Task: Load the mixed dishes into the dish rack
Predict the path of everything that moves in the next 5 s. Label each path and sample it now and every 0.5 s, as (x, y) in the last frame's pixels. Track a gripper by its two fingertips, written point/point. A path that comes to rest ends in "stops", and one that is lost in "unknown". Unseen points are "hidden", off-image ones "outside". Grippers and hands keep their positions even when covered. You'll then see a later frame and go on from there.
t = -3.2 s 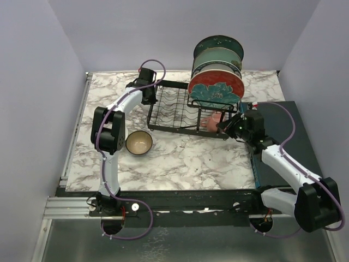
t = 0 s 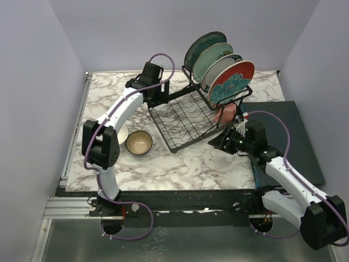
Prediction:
black wire dish rack: (199, 111) (198, 111) (197, 111) (196, 110) (195, 110) (194, 109) (193, 109) (192, 109) (191, 108) stops
red and teal floral plate: (231, 83) (229, 80) (226, 78) (224, 75) (221, 72) (219, 70) (216, 67) (214, 64) (211, 62) (209, 59) (206, 56)
white plate with dark rim: (222, 74) (219, 73) (216, 71) (213, 69) (210, 68) (207, 66) (205, 65) (202, 63) (199, 62) (196, 60) (193, 58)
mint green plate: (213, 63) (210, 63) (206, 62) (203, 62) (200, 62) (196, 61) (193, 61) (190, 60) (186, 60) (183, 59) (180, 59)
dark teal plate: (206, 53) (202, 53) (198, 54) (194, 54) (190, 55) (186, 55) (182, 56) (178, 56) (175, 57) (171, 57) (167, 58)
pink mug: (226, 114) (223, 111) (220, 109) (218, 106) (215, 104) (212, 102) (209, 99) (207, 97) (204, 94) (201, 92) (199, 90)
robot's left gripper: (148, 100)/(164, 101) (150, 92)/(165, 96) (157, 95)/(169, 100) (161, 98)/(166, 99) (162, 98)/(165, 99) (162, 102)/(165, 103) (161, 108)/(164, 109) (162, 113)/(164, 114) (162, 120)/(164, 121) (163, 128)/(164, 128) (162, 135)/(164, 134)
robot's right gripper: (209, 142)/(215, 146) (200, 142)/(209, 147) (187, 141)/(197, 148) (186, 137)/(196, 144) (190, 138)/(194, 142) (194, 141)/(197, 143) (201, 143)/(204, 144) (208, 142)/(211, 143) (216, 138)/(218, 138) (220, 132)/(221, 132) (218, 125)/(219, 125)

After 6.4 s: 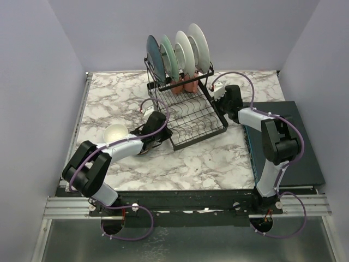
dark teal plate: (156, 59) (157, 60) (157, 62) (158, 63) (158, 64) (159, 66) stops
robot's left gripper: (171, 134)/(172, 133) (173, 140)/(174, 139) (173, 141)/(174, 140) (173, 141)/(174, 140) (173, 141)/(174, 140) (176, 140)/(180, 139) (180, 141)/(189, 139) (168, 135)/(181, 133) (148, 134)/(166, 129) (135, 144)/(151, 133) (131, 152)/(145, 139)
robot's right gripper: (215, 108)/(215, 108) (214, 110)/(214, 110) (214, 110)/(214, 110) (211, 107)/(217, 101) (216, 105)/(226, 99) (217, 109)/(232, 104) (216, 113)/(233, 111) (215, 115)/(231, 114) (217, 118)/(232, 118) (216, 119)/(232, 119) (215, 122)/(230, 122)

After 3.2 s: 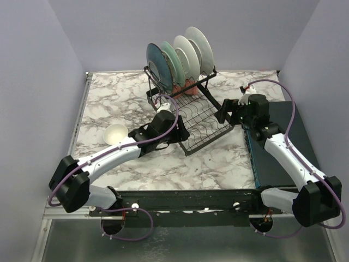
blue bowl with tan interior: hidden (139, 143) (139, 143) (139, 143) (139, 143) (139, 143) (141, 144) (143, 145) (149, 143) (157, 139) (164, 135)
robot's left gripper: (178, 136)/(189, 134) (156, 135)/(173, 131) (143, 139)/(160, 132) (132, 147)/(148, 134) (129, 155)/(142, 141) (129, 157)/(139, 146) (133, 155)/(137, 151) (134, 154)/(135, 153) (139, 153)/(140, 152) (150, 147)/(150, 146) (156, 141)/(157, 140)
robot's right gripper: (216, 114)/(232, 113) (215, 117)/(231, 117) (216, 118)/(232, 118) (216, 120)/(232, 121) (215, 123)/(230, 123) (215, 124)/(230, 124) (214, 125)/(229, 126) (214, 126)/(229, 127) (213, 127)/(227, 127) (208, 136)/(217, 135) (193, 138)/(199, 139)

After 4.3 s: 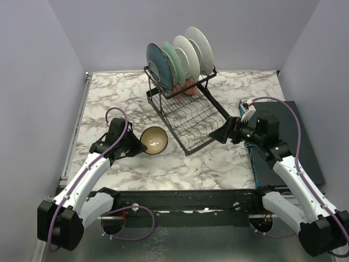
blue bowl with tan interior: (154, 140) (161, 137) (165, 134) (166, 133) stops
robot's left gripper: (145, 148)/(146, 147) (155, 142)/(156, 142) (158, 139)/(159, 138) (160, 138)/(161, 137) stops
robot's right gripper: (210, 134)/(221, 133) (197, 139)/(205, 140) (190, 135)/(195, 138) (184, 134)/(188, 138) (178, 131)/(182, 136) (175, 129)/(180, 134) (174, 131)/(180, 136) (174, 131)/(181, 135) (174, 130)/(181, 134) (172, 130)/(179, 135) (172, 130)/(178, 134)

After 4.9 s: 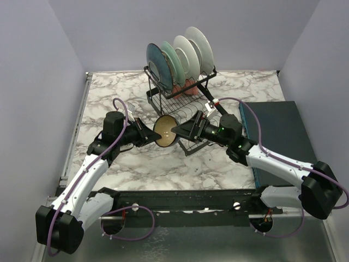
blue bowl with tan interior: (167, 131) (167, 131) (167, 131) (171, 133) (184, 126) (200, 116) (208, 117) (216, 115) stops
robot's left gripper: (160, 136)/(161, 136) (160, 136)/(161, 136) (160, 137)/(161, 136) (159, 138)/(163, 135) (155, 134)/(161, 131) (152, 134)/(159, 132) (152, 135)/(159, 133) (155, 137)/(160, 136) stops
robot's right gripper: (172, 130)/(178, 134) (172, 129)/(178, 134) (173, 129)/(178, 133) (175, 129)/(183, 133) (183, 127)/(194, 129) (199, 112)/(212, 112) (204, 112)/(218, 110) (210, 111)/(224, 108) (212, 113)/(224, 107) (213, 112)/(225, 105) (210, 115)/(222, 108)

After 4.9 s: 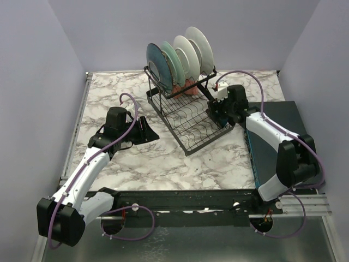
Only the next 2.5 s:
robot's right gripper: (211, 115)/(223, 108) (210, 115)/(222, 109) (211, 114)/(223, 109) (212, 114)/(226, 108) (212, 114)/(228, 108) (213, 108)/(230, 103)

